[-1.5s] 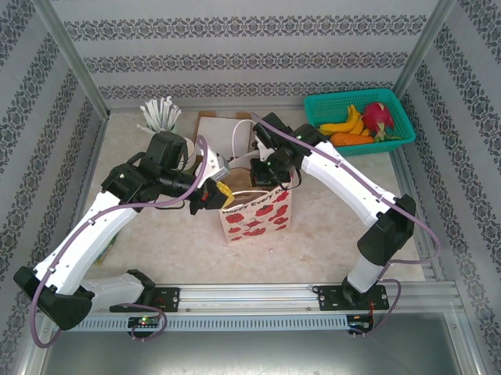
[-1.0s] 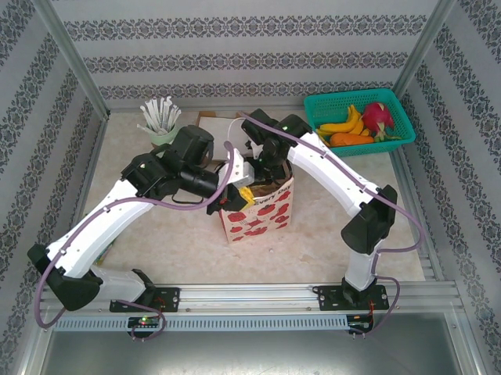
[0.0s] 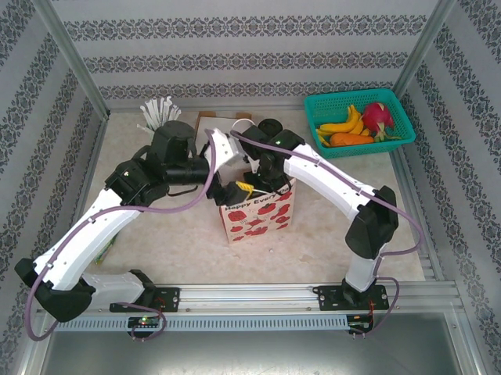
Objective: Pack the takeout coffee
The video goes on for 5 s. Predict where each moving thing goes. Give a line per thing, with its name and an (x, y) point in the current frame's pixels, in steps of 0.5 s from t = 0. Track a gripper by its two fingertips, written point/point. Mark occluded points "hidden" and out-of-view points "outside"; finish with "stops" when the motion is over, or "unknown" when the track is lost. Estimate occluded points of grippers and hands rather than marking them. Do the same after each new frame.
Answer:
red and white paper bag: (255, 198) (254, 196) (254, 195) (254, 194) (255, 192) stops
brown cardboard cup carrier: hidden hidden (248, 195) (250, 198) (251, 203) hidden hidden (255, 202) stops
robot's left gripper: (240, 157)/(252, 187) (213, 130)/(232, 140) (234, 126)/(237, 127) (235, 126)/(235, 126) (235, 125)/(235, 125) (234, 124)/(234, 124) (232, 123)/(232, 123) (233, 123)/(233, 123) stops
robot's right gripper: (257, 196)/(258, 196) (257, 197)/(258, 196) (256, 197)/(256, 197) (257, 200)/(258, 200) (259, 205)/(259, 205) (261, 208)/(261, 208) (261, 212)/(261, 212) (253, 212)/(267, 209) (262, 204)/(262, 204) (263, 210)/(263, 210) (260, 210)/(263, 209)

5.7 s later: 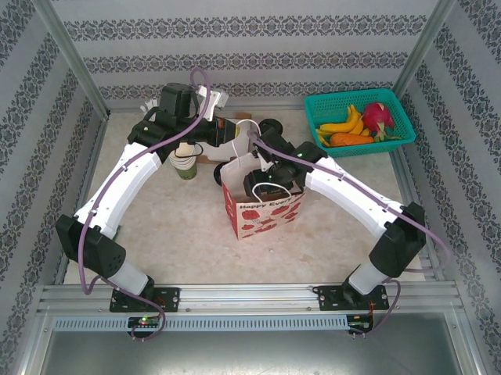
red and white paper bag: (261, 195) (259, 196) (259, 196) (259, 196) (260, 197) (259, 198) (258, 197) (255, 194) (253, 191) (242, 189) (235, 189)
brown cardboard cup carrier: (261, 205) hidden hidden hidden hidden hidden hidden hidden (254, 204) (241, 199) (233, 199)
robot's left gripper: (238, 130)/(239, 130) (240, 133)/(241, 133) (243, 137)/(243, 137) (244, 138)/(244, 138) (245, 138)/(245, 138) (246, 138)/(246, 138) (232, 130)/(241, 136) (165, 132)/(196, 126) (159, 157)/(188, 145) stops
robot's right gripper: (251, 190)/(270, 187) (251, 174)/(275, 166) (266, 167)/(283, 148) (263, 169)/(267, 147) (259, 167)/(259, 154) (258, 163)/(257, 162) (257, 169)/(257, 168) (261, 168)/(262, 167) (270, 171)/(271, 171) (256, 171)/(257, 171) (245, 171)/(256, 171)

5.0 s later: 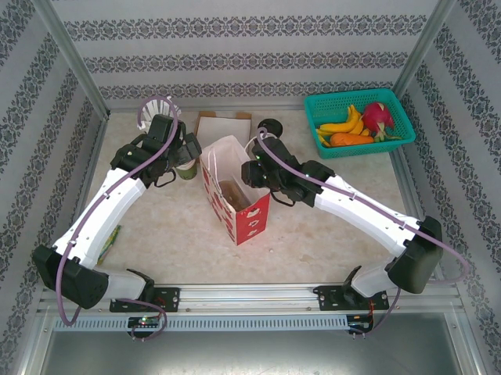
green coffee cup with black lid: (269, 134) (269, 134) (269, 134) (269, 134) (269, 134) (269, 134) (269, 134) (269, 135) (275, 142) (283, 159) (290, 178)
robot's right gripper: (246, 171)/(256, 171) (250, 169)/(279, 161) (284, 156)/(315, 148) (296, 138)/(324, 144) (268, 126)/(293, 128) (264, 126)/(286, 127) (261, 127)/(283, 127) (259, 129)/(280, 129) (265, 136)/(284, 136) (273, 153)/(292, 155) (280, 169)/(298, 171)

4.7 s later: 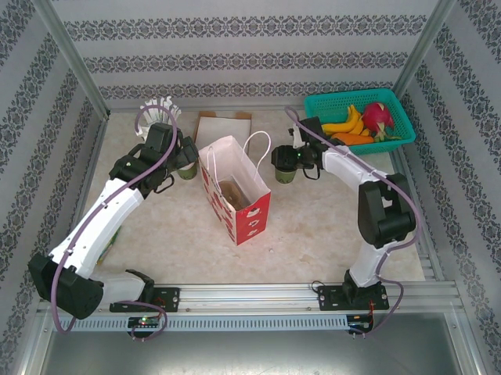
green coffee cup with black lid: (286, 167) (294, 187) (298, 195) (302, 203) (303, 205) (303, 205) (305, 204) stops
robot's left gripper: (159, 160)/(188, 148) (160, 161)/(189, 148) (160, 158)/(189, 145) (159, 157)/(188, 145) (157, 160)/(186, 148) (157, 161)/(186, 149) (157, 161)/(186, 149) (156, 161)/(185, 149) (156, 161)/(185, 149) (160, 156)/(190, 146) (182, 125)/(213, 128)
robot's right gripper: (276, 160)/(294, 161) (284, 178)/(303, 180) (288, 192)/(310, 196) (292, 195)/(318, 198) (292, 197)/(319, 201) (289, 202)/(317, 205) (292, 203)/(320, 204) (293, 202)/(321, 201) stops

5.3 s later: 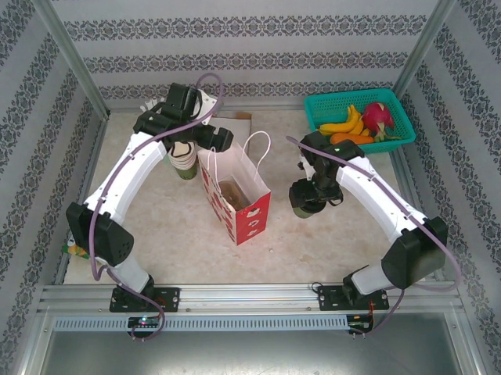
red and white paper bag: (235, 189) (235, 189) (234, 190) (237, 192) (237, 193) (236, 194) (236, 195) (236, 195) (236, 195) (236, 198) (235, 203)
brown cardboard cup carrier: (233, 199) (233, 199) (234, 203) (237, 205) (237, 205) (237, 205) (237, 205) (237, 205) (237, 205) (235, 208) (234, 213)
green coffee cup with black lid: (308, 202) (309, 202) (309, 191) (289, 167) (274, 175) (259, 183) (244, 191) (240, 191) (240, 187) (246, 191) (247, 199)
robot's left gripper: (204, 129)/(228, 139) (217, 140)/(222, 143) (209, 147)/(209, 147) (214, 150)/(214, 150) (214, 151)/(215, 151) (214, 151)/(214, 151) (203, 152)/(221, 149) (201, 158)/(219, 162) (204, 163)/(215, 167) (204, 172)/(204, 172) (208, 174)/(208, 174)
robot's right gripper: (299, 204)/(323, 200) (300, 204)/(324, 200) (303, 194)/(328, 188) (288, 173)/(314, 164) (254, 178)/(278, 165) (240, 185)/(262, 172) (234, 195)/(256, 183) (234, 194)/(256, 182) (231, 192)/(253, 180) (241, 193)/(264, 179) (238, 203)/(259, 188)

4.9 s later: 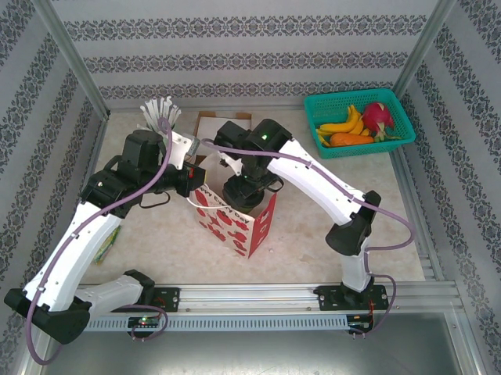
brown cardboard cup carrier: (233, 213) (237, 213) hidden hidden hidden hidden hidden hidden hidden (239, 205) (240, 205)
green coffee cup with black lid: (247, 198) (249, 201) (252, 203) (253, 204) (252, 203) (252, 204) (252, 207) (254, 206) stops
robot's left gripper: (207, 174)/(207, 174) (182, 162)/(200, 168) (168, 145)/(195, 148) (201, 155)/(219, 161) (213, 164)/(214, 165) (212, 164)/(213, 164) (209, 161)/(209, 161) stops
robot's right gripper: (238, 202)/(260, 187) (240, 206)/(262, 191) (244, 208)/(265, 192) (244, 209)/(265, 192) (243, 207)/(264, 191) (244, 213)/(265, 197) (247, 217)/(267, 201) (249, 218)/(269, 202) stops

